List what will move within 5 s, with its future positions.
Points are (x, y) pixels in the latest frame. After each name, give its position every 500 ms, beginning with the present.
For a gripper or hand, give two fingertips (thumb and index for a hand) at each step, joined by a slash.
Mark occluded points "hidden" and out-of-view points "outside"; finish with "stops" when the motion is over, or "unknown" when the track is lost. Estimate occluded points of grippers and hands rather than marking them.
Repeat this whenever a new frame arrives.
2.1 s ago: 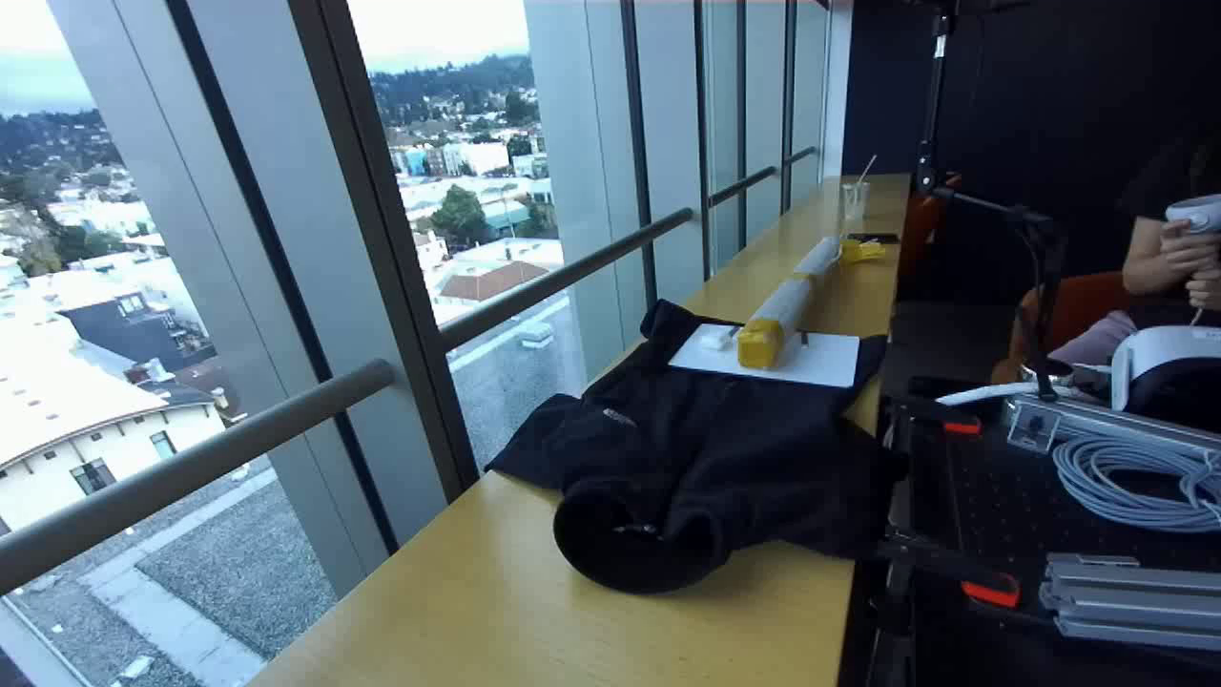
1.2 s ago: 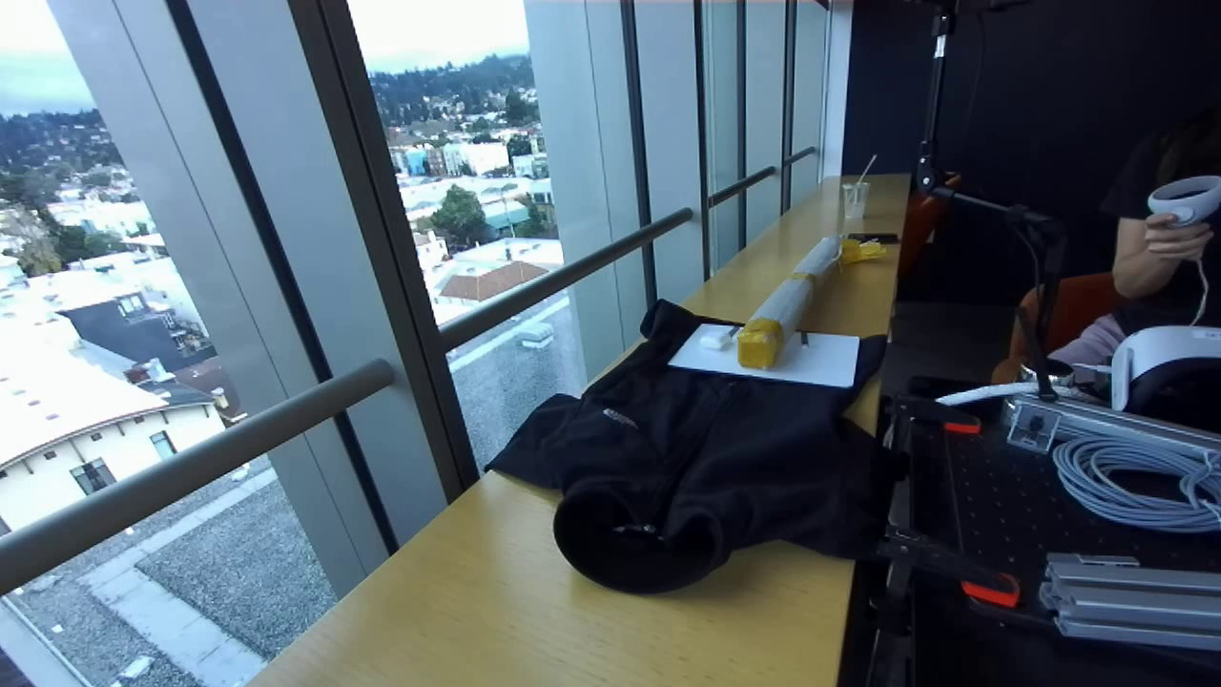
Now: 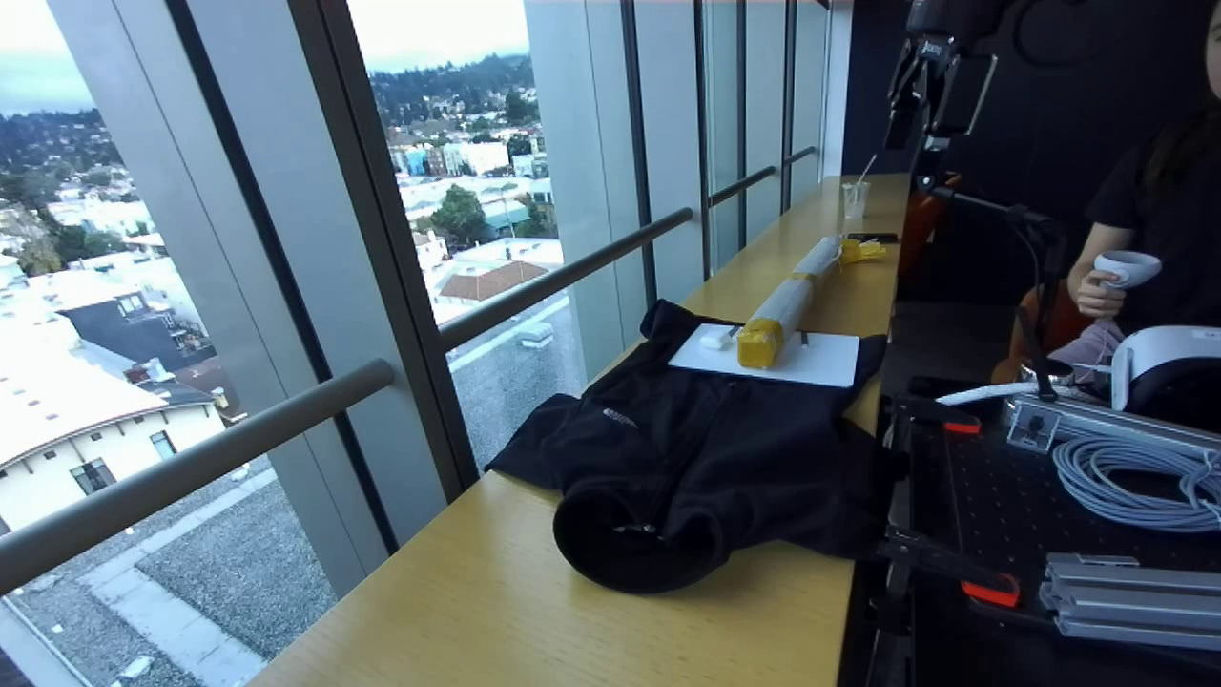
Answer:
white VR controller: (1120, 277) (1085, 289) (1057, 302) (1055, 312) (1053, 322) (1059, 328) (1076, 325) (1084, 321) (1073, 322) stops
operator's hand: (1106, 277)/(1122, 296) (1072, 287)/(1089, 306) (1042, 302)/(1063, 319) (1039, 312)/(1063, 331) (1038, 322)/(1060, 341) (1044, 328)/(1064, 349) (1061, 326)/(1082, 347) (1071, 320)/(1095, 344) (1060, 322)/(1083, 346) stops
gripper: (893, 147)/(919, 171) (864, 193)/(871, 218) (809, 239)/(808, 262) (765, 268)/(761, 292) (739, 303)/(734, 327) (716, 335)/(708, 360) (710, 351)/(698, 376) (723, 360)/(709, 386) (752, 354)/(740, 381) (774, 344)/(761, 369) (765, 343)/(752, 369)

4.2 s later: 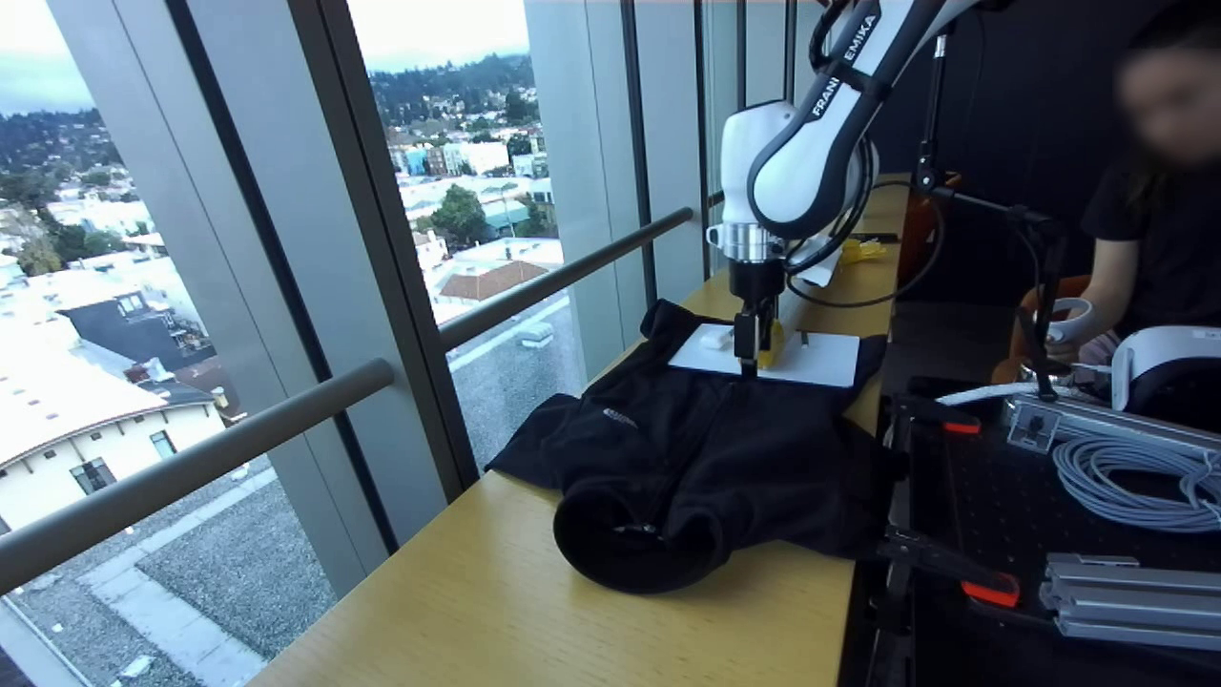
gripper: (764, 352)/(752, 379) (774, 344)/(761, 369) (754, 342)/(742, 368) (732, 353)/(721, 381) (729, 357)/(718, 386) (739, 367)/(729, 396) (743, 371)/(733, 398) (738, 373)/(732, 389) (736, 360)/(728, 381) (735, 375)/(733, 382) (733, 377)/(733, 379)

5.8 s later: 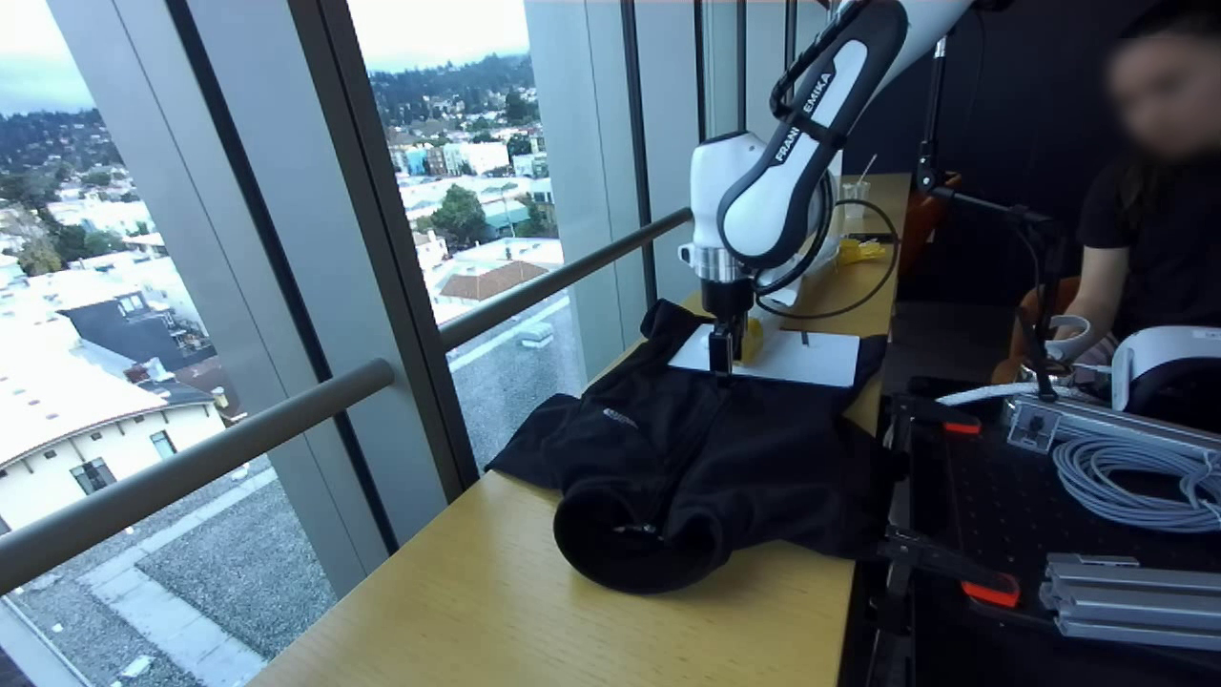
gripper: (736, 363)/(727, 389) (738, 365)/(729, 392) (734, 370)/(729, 382) (736, 372)/(735, 375) (731, 381)/(725, 399) (721, 380)/(712, 410) (732, 377)/(723, 407) (741, 377)/(733, 400) (743, 383)/(741, 389) stops

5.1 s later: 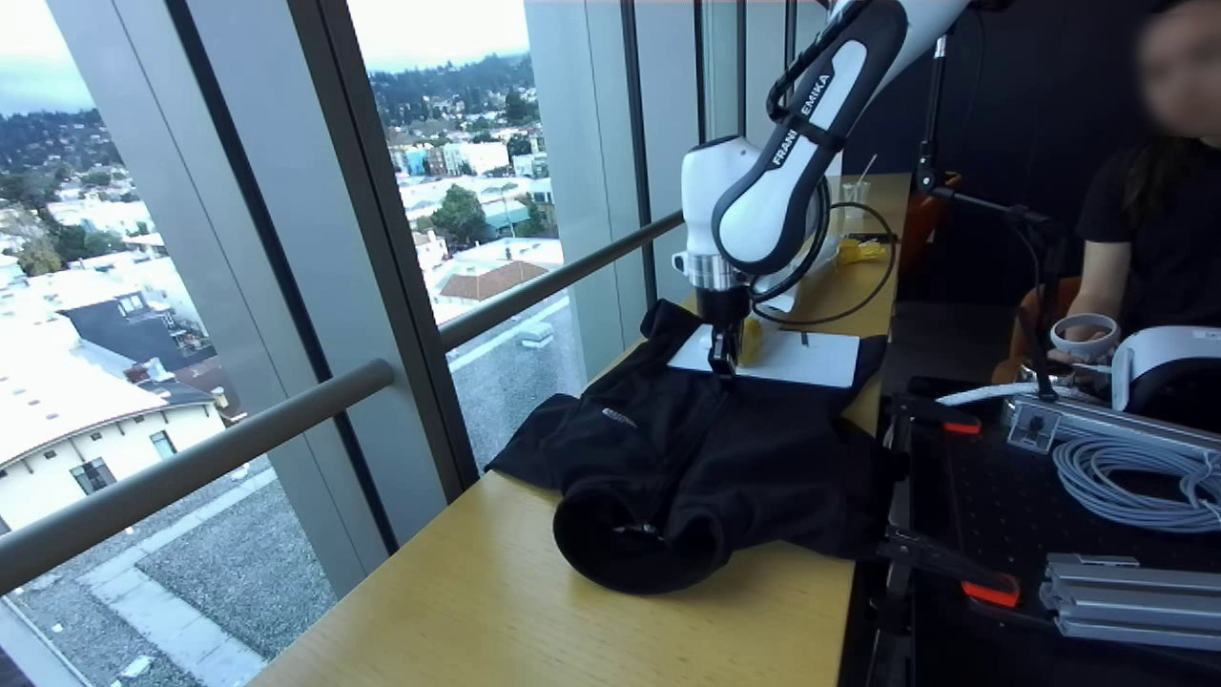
white VR controller: (1084, 342) (1102, 349) (1110, 353) (1123, 351) (1130, 350) (1136, 349) (1152, 344) (1171, 339) (1187, 337) stops
operator's hand: (1074, 334)/(1091, 363) (1092, 343)/(1107, 372) (1100, 347)/(1116, 376) (1110, 347)/(1127, 374) (1115, 347)/(1133, 373) (1121, 347)/(1140, 372) (1134, 345)/(1156, 367) (1151, 341)/(1175, 362) (1166, 339)/(1190, 359) stops
gripper: (731, 389)/(731, 390) (721, 409)/(720, 411) (713, 420)/(713, 422) (698, 438)/(698, 439) (687, 453)/(687, 455) (684, 457)/(683, 459) (677, 468)/(677, 470) (660, 483)/(660, 485) (644, 499)/(645, 501) stops

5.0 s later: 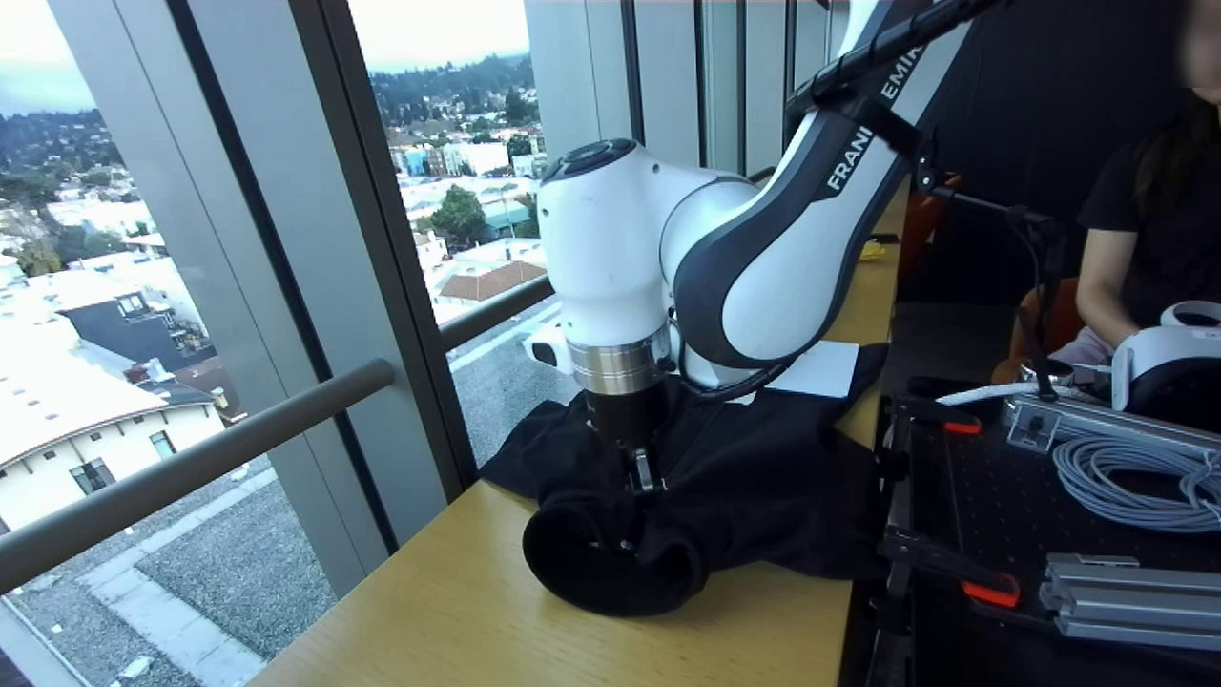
white VR controller: (1194, 330) (1193, 334) (1200, 342) (1198, 338) (1188, 332) (1166, 329) (1157, 334) (1160, 340) (1161, 348) (1162, 355) (1170, 355)
operator's hand: (1171, 334)/(1196, 353) (1170, 338)/(1194, 357) (1175, 343)/(1200, 363) (1174, 341)/(1199, 360) (1167, 336)/(1191, 355) (1149, 329)/(1170, 352) (1144, 330)/(1163, 357) (1146, 336)/(1166, 362) (1145, 345)/(1166, 369) (1145, 353)/(1166, 376) (1151, 353)/(1174, 376)
gripper: (644, 501)/(645, 504) (669, 495)/(670, 498) (658, 492)/(659, 494) (663, 506)/(665, 509) (665, 509)/(667, 512) (680, 482)/(681, 484) (704, 454)/(705, 456) (699, 456)/(700, 459) (689, 490)/(690, 493) (677, 512)/(678, 515) (662, 520)/(663, 523)

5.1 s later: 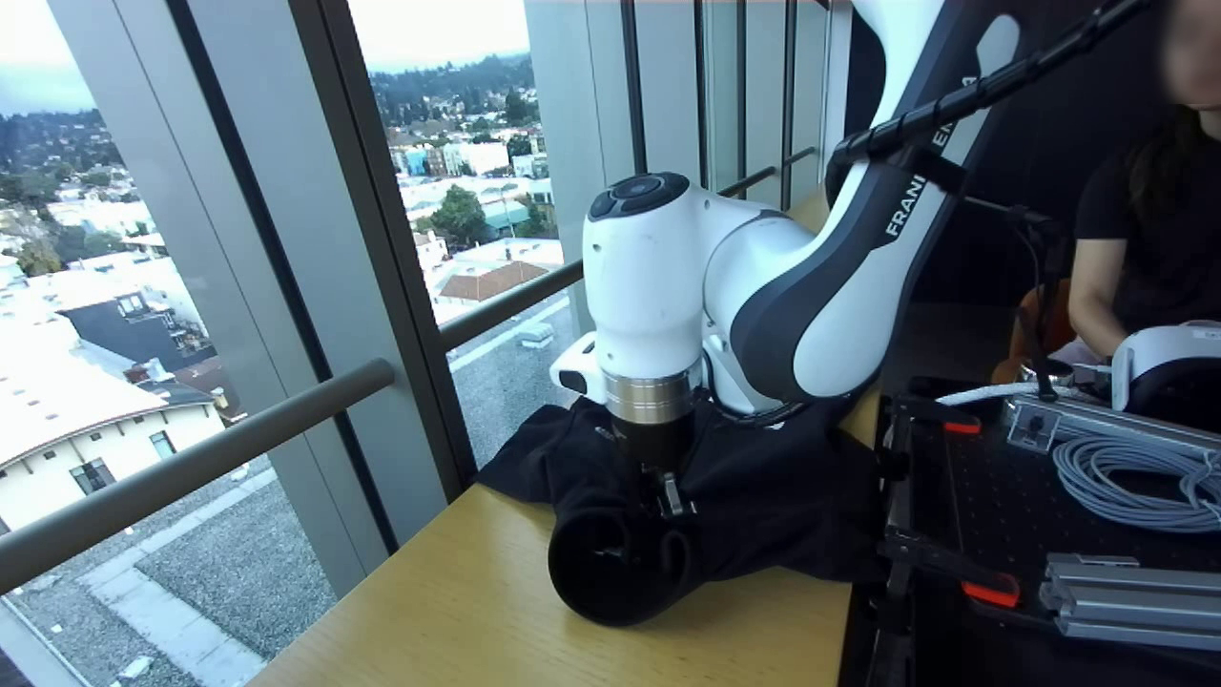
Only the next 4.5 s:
white VR controller: (1171, 355) (1186, 350) (1201, 345) (1213, 341) (1211, 337) (1209, 334) (1204, 332) (1193, 332) (1173, 334) (1173, 343)
operator's hand: (1152, 353)/(1175, 376) (1165, 350)/(1188, 372) (1177, 348)/(1201, 368) (1186, 345)/(1211, 364) (1185, 341)/(1210, 360) (1184, 338)/(1208, 357) (1180, 335)/(1205, 355) (1172, 334)/(1197, 355) (1156, 334)/(1177, 357) (1156, 341)/(1177, 364)
gripper: (660, 519)/(662, 522) (658, 520)/(660, 523) (653, 523)/(654, 526) (646, 525)/(648, 529) (637, 513)/(639, 517) (618, 518)/(641, 564) (624, 485)/(659, 558) (610, 443)/(627, 512) (602, 436)/(602, 503) (616, 458)/(603, 522)

